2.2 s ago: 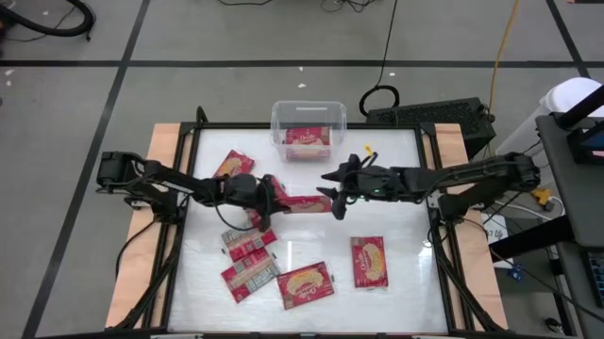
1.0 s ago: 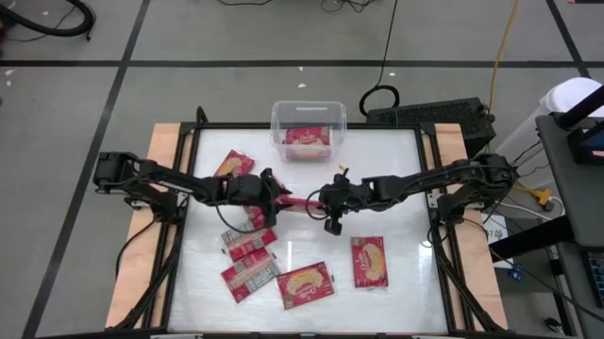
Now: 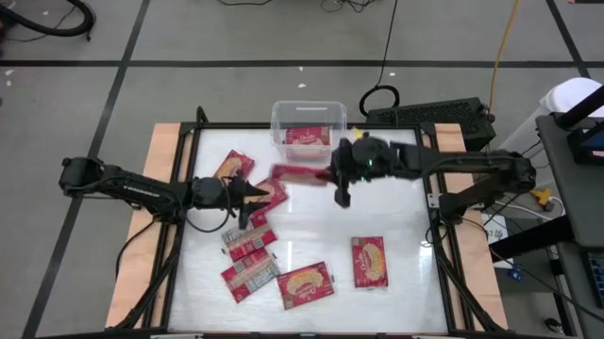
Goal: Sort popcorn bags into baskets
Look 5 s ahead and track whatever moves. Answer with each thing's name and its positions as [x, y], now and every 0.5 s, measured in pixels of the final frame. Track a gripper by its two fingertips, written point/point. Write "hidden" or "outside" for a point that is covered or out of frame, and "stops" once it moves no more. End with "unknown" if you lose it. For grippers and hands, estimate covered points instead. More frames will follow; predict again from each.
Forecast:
red popcorn bag: [299, 175] [301, 148] [303, 121] [307, 129] [311, 136] stops
red popcorn bag: [264, 196] [264, 196] [264, 196] [264, 196] [264, 196] [264, 196] [264, 196] [264, 196] [264, 196] [269, 194] [280, 189]
robot's left gripper: [270, 193]/[271, 203] [271, 206]/[270, 215] [270, 205]/[270, 215] [270, 205]/[270, 215] [270, 208]/[270, 217] [270, 208]/[270, 218] [267, 201]/[269, 210] [263, 206]/[264, 222] [248, 201]/[247, 212] [251, 201]/[247, 211] [266, 203]/[266, 204]
robot's right gripper: [317, 174]/[317, 173] [312, 122]/[312, 121] [315, 124]/[315, 123] [315, 129]/[316, 128] [318, 124]/[319, 121] [319, 141]/[322, 133] [326, 199]/[328, 190] [325, 217]/[327, 209] [323, 217]/[325, 208] [323, 217]/[325, 208] [323, 208]/[327, 200]

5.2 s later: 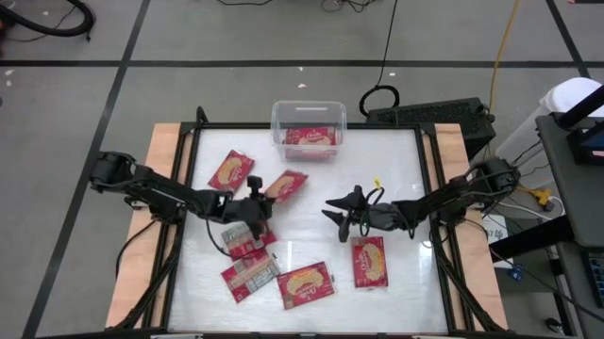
red popcorn bag: [285, 186] [301, 180] [302, 184] [307, 184] [305, 182] [301, 182] [296, 182] [302, 205] [306, 216] [307, 210] [308, 203]
robot's left gripper: [275, 198]/[276, 199] [287, 184]/[287, 184] [296, 187]/[296, 188] [303, 187]/[303, 187] [307, 194]/[307, 195] [308, 198]/[309, 204] [297, 200]/[299, 213] [274, 183]/[277, 196] [288, 200]/[287, 215] [290, 208]/[290, 209] [285, 197]/[285, 198]
robot's right gripper: [321, 210]/[325, 202] [309, 210]/[315, 201] [302, 207]/[313, 192] [299, 197]/[313, 185] [299, 195]/[310, 185] [303, 194]/[306, 192] [307, 194]/[307, 194] [317, 217]/[317, 216] [321, 218]/[321, 218] [321, 217]/[321, 216] [331, 205]/[334, 197]

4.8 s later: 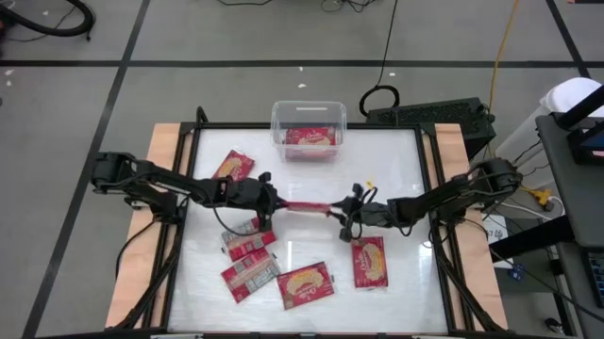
red popcorn bag: [308, 207] [309, 196] [311, 190] [307, 121] [311, 117] [311, 125] [308, 137] stops
robot's left gripper: [289, 204]/[289, 205] [284, 190]/[285, 192] [289, 188]/[289, 189] [283, 123]/[283, 124] [290, 116]/[290, 117] [292, 123]/[293, 124] [290, 124]/[291, 127] [285, 119]/[286, 122] [281, 172]/[281, 175] [282, 202]/[282, 205] [282, 205]/[281, 209]
robot's right gripper: [326, 210]/[328, 204] [323, 213]/[325, 203] [333, 192]/[335, 187] [340, 204]/[342, 200] [339, 208]/[340, 204] [339, 208]/[340, 204] [339, 208]/[340, 204] [339, 211]/[341, 207] [343, 240]/[344, 236] [351, 240]/[350, 231] [352, 242]/[349, 231]

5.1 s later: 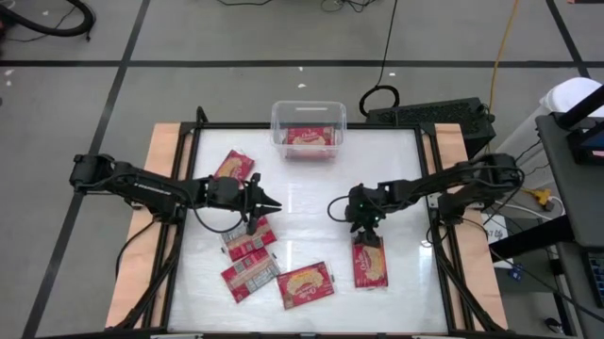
red popcorn bag: [369, 262] [368, 261] [365, 257] [359, 249] [359, 240] [358, 231] [358, 227] [357, 226] [355, 224] [351, 225] [348, 228]
robot's left gripper: [281, 206]/[281, 210] [281, 206]/[281, 210] [283, 201]/[283, 205] [284, 196]/[284, 200] [291, 201]/[291, 205] [291, 200]/[292, 204] [291, 195]/[291, 198] [291, 194]/[292, 197] [290, 194]/[290, 198] [289, 195]/[289, 199] [304, 198]/[304, 205]
robot's right gripper: [353, 244]/[350, 233] [357, 244]/[356, 240] [344, 230]/[344, 230] [344, 217]/[344, 217] [349, 248]/[348, 242] [343, 226]/[344, 222] [354, 212]/[356, 207] [355, 204]/[355, 191] [358, 210]/[356, 201] [362, 210]/[362, 210] [356, 214]/[356, 214]

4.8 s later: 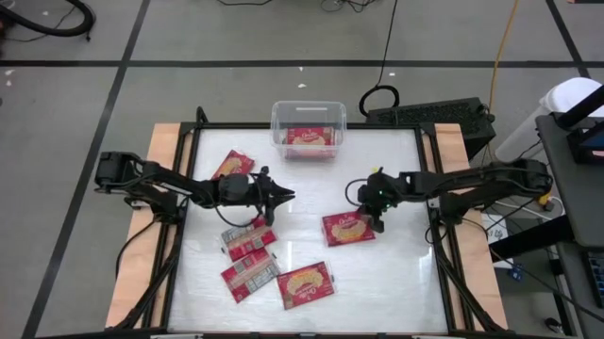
red popcorn bag: [348, 228] [348, 228] [345, 229] [342, 230] [336, 220] [327, 202] [322, 202] [320, 199] [312, 176] [298, 131] [303, 124]
robot's left gripper: [294, 193]/[295, 197] [316, 204]/[317, 214] [328, 221]/[328, 225] [326, 222]/[326, 223] [317, 199]/[317, 199] [302, 177]/[303, 187] [304, 187]/[306, 198] [310, 190]/[310, 192] [299, 173]/[299, 174] [276, 122]/[276, 123] [288, 114]/[288, 114]
robot's right gripper: [356, 213]/[356, 213] [361, 212]/[362, 207] [366, 217]/[373, 210] [356, 225]/[358, 221] [348, 213]/[348, 213] [342, 192]/[342, 192] [339, 201]/[339, 201] [339, 197]/[339, 197] [341, 190]/[345, 183] [344, 199]/[349, 190] [343, 199]/[348, 189]

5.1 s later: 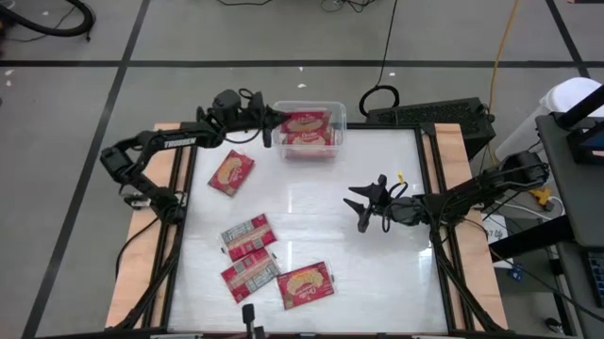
red popcorn bag: [304, 121] [303, 123] [305, 130] [307, 133] stops
red popcorn bag: [305, 285] [305, 285] [305, 285] [305, 285] [305, 285] [305, 285] [302, 285] [298, 271] [294, 256] [294, 248] [292, 237]
robot's left gripper: [290, 116]/[290, 116] [293, 118]/[293, 119] [295, 122]/[296, 123] [290, 115]/[294, 121] [281, 140]/[283, 147] [283, 192]/[284, 200] [281, 210]/[282, 218] [282, 205]/[284, 213] [287, 210]/[288, 218] [290, 219]/[288, 225] [291, 213]/[290, 220]
robot's right gripper: [343, 199]/[348, 189] [343, 199]/[348, 190] [343, 200]/[348, 190] [343, 200]/[348, 190] [340, 207]/[345, 199] [324, 269]/[324, 258] [330, 299]/[327, 287] [321, 271]/[321, 270] [318, 254]/[318, 254] [318, 244]/[318, 244] [314, 232]/[314, 232]

